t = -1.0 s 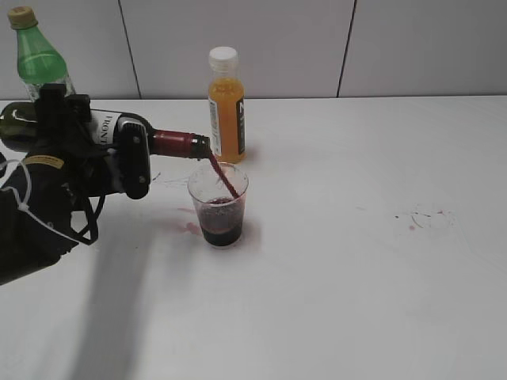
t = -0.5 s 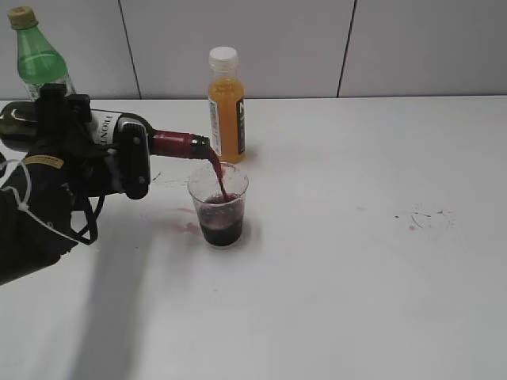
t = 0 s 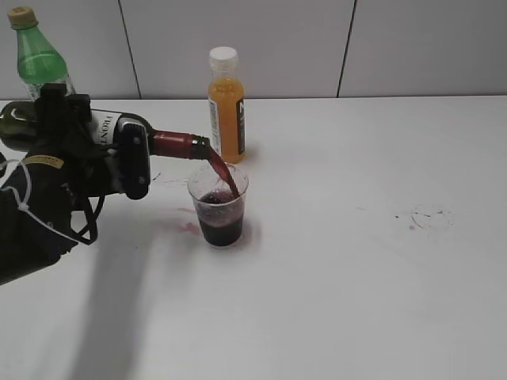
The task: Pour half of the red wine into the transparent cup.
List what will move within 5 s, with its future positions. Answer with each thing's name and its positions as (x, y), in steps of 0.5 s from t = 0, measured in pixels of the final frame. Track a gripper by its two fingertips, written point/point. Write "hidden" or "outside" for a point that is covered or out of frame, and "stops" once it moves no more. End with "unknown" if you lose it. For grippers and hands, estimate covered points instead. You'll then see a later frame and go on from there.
red wine bottle: (97, 134) (104, 129) (112, 116) (114, 101) (100, 81) (118, 89) (124, 97) (125, 103) (126, 109) stops
robot's left gripper: (77, 88)/(82, 129) (78, 87)/(89, 127) (93, 84)/(114, 124) (94, 87)/(138, 110) (91, 76)/(131, 87) (126, 86)/(160, 98) (131, 106)/(163, 116) (128, 110)/(160, 119) (126, 106)/(162, 116) (109, 104)/(152, 116) (54, 103)/(105, 116)

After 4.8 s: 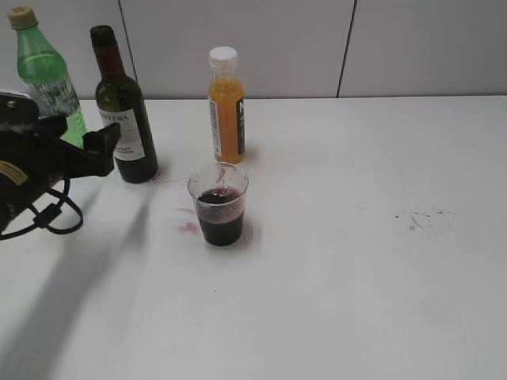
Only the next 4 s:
robot's left gripper: (69, 111)/(118, 123) (18, 130)/(70, 143) outside outside outside outside outside stops

